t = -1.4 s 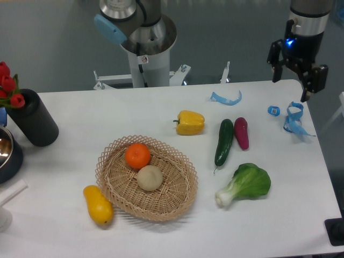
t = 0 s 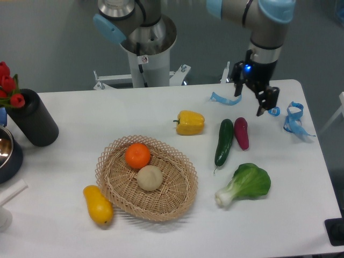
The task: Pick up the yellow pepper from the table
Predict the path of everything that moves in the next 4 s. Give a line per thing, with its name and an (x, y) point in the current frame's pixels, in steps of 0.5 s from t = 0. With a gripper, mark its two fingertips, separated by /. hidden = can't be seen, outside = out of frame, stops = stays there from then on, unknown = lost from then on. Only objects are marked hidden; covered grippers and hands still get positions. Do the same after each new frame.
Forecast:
yellow bell pepper: (190, 123) (190, 123) (190, 123) (190, 123) (190, 123) (193, 127) (210, 133) (241, 146) (249, 152)
gripper: (259, 114)/(238, 96) (224, 127)/(208, 106) (205, 134)/(193, 112) (198, 130)/(190, 107) (196, 131)/(188, 109) (198, 127)/(196, 121) (214, 130)/(213, 126) (257, 142)/(253, 140) (257, 148)/(253, 145)

